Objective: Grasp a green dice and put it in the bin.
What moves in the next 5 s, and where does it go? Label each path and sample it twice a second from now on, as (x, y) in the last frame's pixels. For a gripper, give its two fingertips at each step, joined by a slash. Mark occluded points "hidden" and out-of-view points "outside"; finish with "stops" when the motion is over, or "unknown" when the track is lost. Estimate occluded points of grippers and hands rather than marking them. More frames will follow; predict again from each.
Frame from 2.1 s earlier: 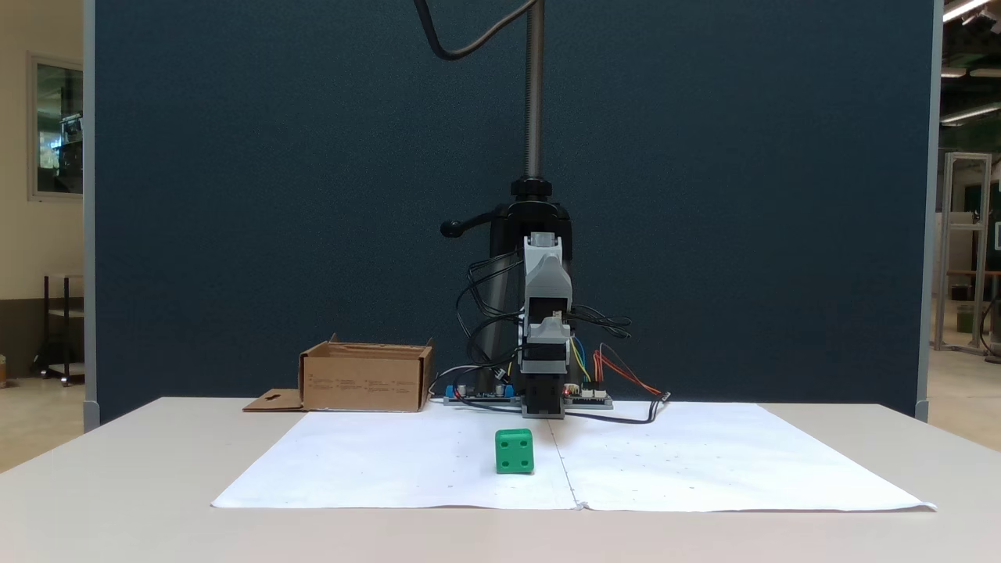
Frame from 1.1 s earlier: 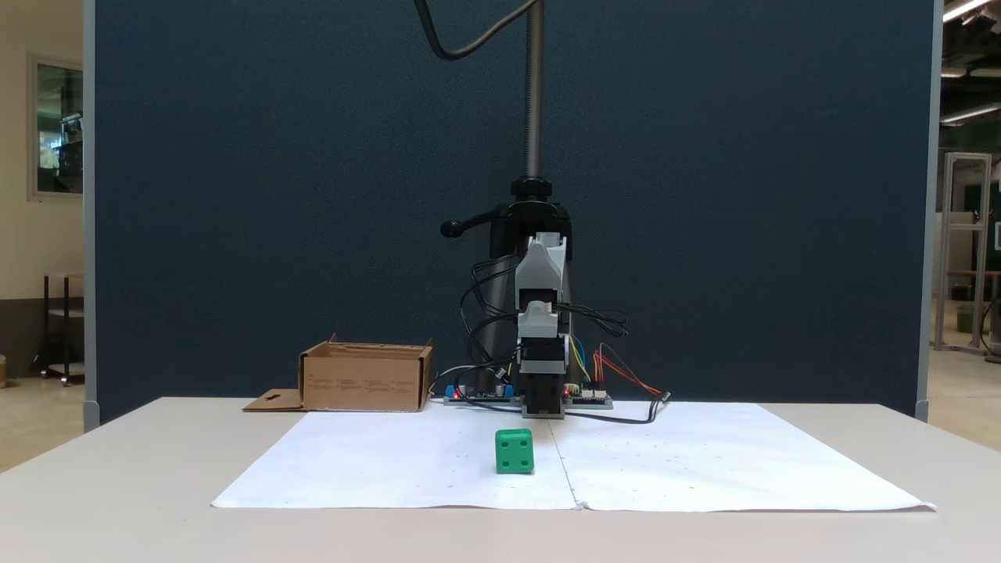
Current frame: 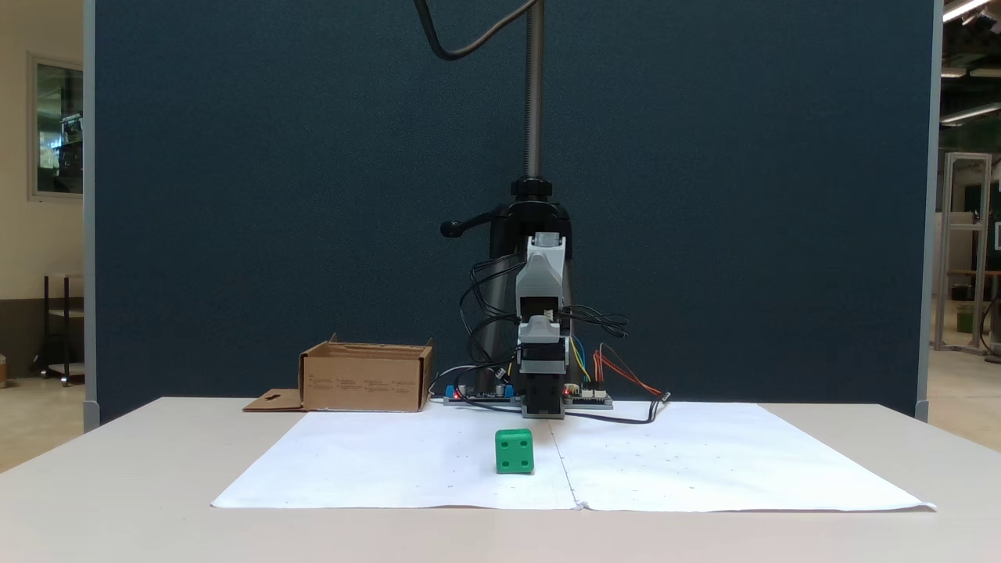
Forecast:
gripper: (543, 225)/(544, 266) (534, 140)/(534, 187) (526, 177)/(529, 233) (546, 266)/(544, 301) (547, 278)/(539, 304) (518, 288)/(515, 312) (513, 322)/(512, 338) (511, 315)/(513, 334) (515, 347)/(519, 359) (515, 363)/(519, 372) (514, 394)/(518, 397)

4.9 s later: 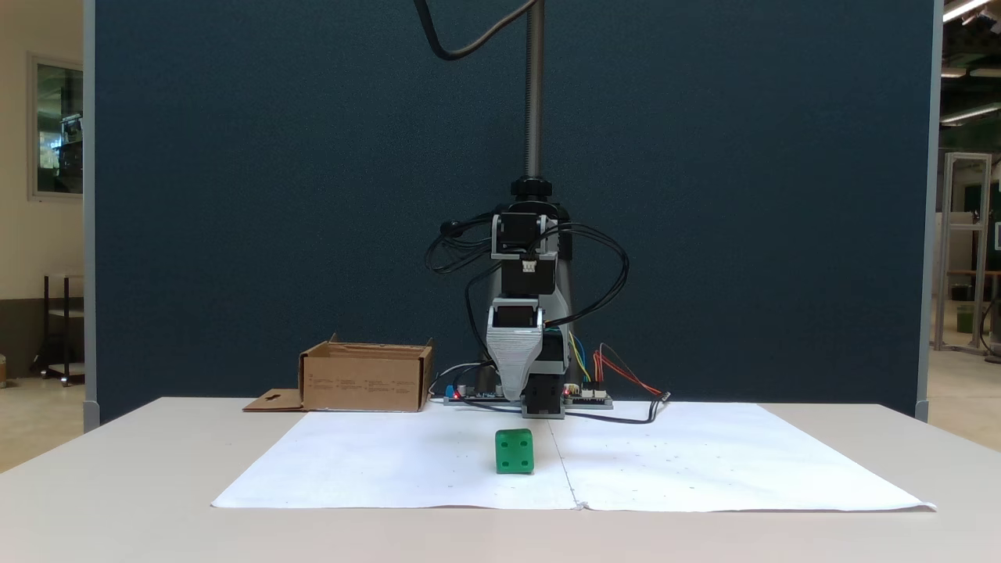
gripper: (514, 396)/(518, 397) (515, 439)/(519, 436) (514, 431)/(518, 433) (516, 434)/(518, 435) (514, 433)/(514, 437) (513, 437)/(513, 443) (505, 454)/(508, 458) (505, 461)/(507, 466) (507, 469)/(509, 472) (507, 469)/(508, 473) (516, 471)/(516, 477)

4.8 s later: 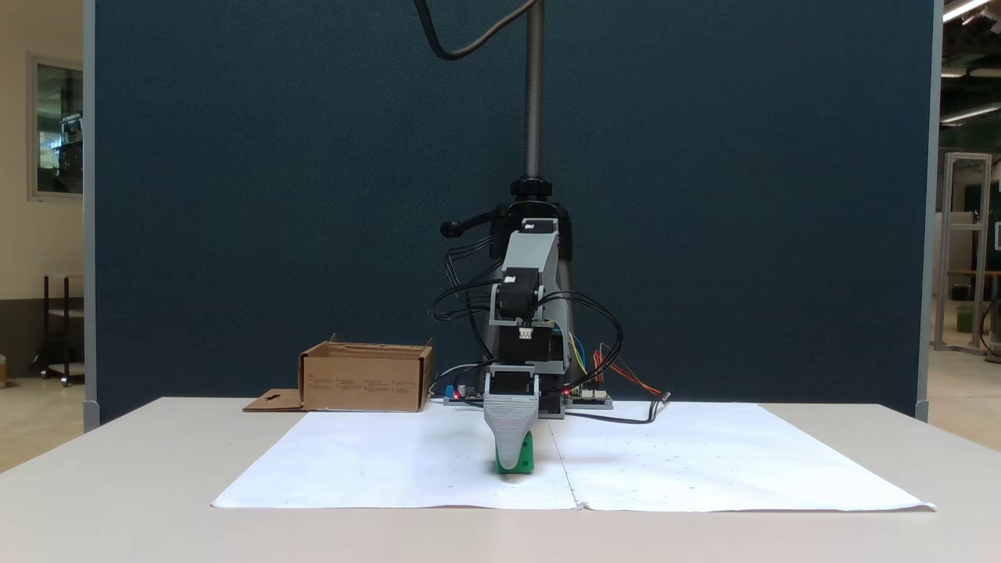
green dice: (515, 450) (514, 450) (513, 449) (511, 427) (496, 360) (429, 298) (384, 282) (377, 304) (376, 320) hidden hidden
gripper: (513, 471)/(513, 476) (520, 479)/(519, 482) (517, 479)/(516, 482) (511, 468)/(511, 472) (490, 331)/(493, 342) (371, 285)/(387, 299) (325, 254)/(342, 268) (320, 294)/(339, 304) (325, 319)/(344, 328) (317, 325)/(341, 336) (288, 307)/(322, 327)

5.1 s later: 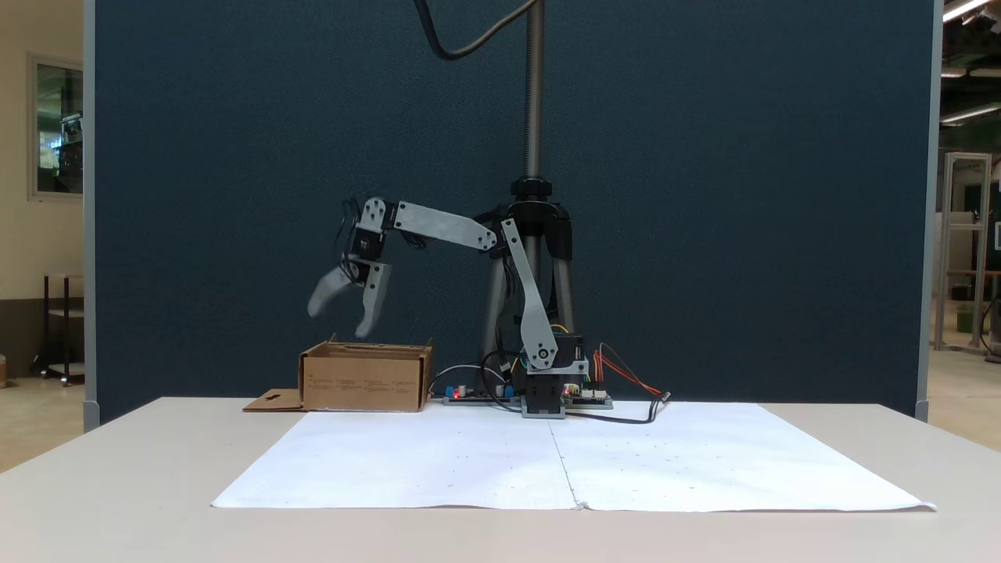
gripper: (274, 288)/(308, 312) (306, 181)/(336, 226) (497, 168)/(512, 222) (559, 131)/(567, 189) (544, 74)/(554, 127) (547, 152)/(556, 204) (548, 206)/(554, 255) (551, 230)/(556, 275) (549, 222)/(554, 261) stops

